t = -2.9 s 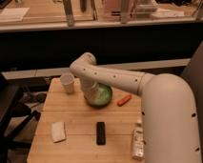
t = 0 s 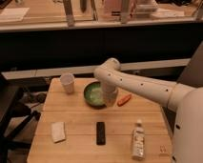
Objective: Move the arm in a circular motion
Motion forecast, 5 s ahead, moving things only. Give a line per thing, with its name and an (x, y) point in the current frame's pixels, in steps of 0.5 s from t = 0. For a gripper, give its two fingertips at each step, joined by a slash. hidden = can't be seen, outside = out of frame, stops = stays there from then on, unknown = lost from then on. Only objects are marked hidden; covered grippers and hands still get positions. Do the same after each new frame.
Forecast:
robot's right gripper: (112, 106)/(109, 106) (111, 107)/(109, 107) (112, 107)/(110, 107) (116, 107)/(114, 107) (120, 100)/(118, 100) (115, 92)/(113, 93) (102, 91)/(100, 91) (93, 92)/(91, 93) (99, 93)/(98, 93) (101, 93)/(100, 93) (108, 92)/(107, 92)

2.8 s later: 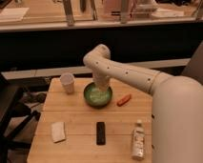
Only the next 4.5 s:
robot's right gripper: (107, 91)/(105, 91) (95, 92)/(92, 93) (96, 93)/(95, 93) (99, 93)/(97, 93) (107, 92)/(106, 92) (113, 92)/(112, 92) (120, 94)/(118, 95) (129, 98)/(123, 98) (144, 102)/(126, 103) (150, 105)/(128, 108)

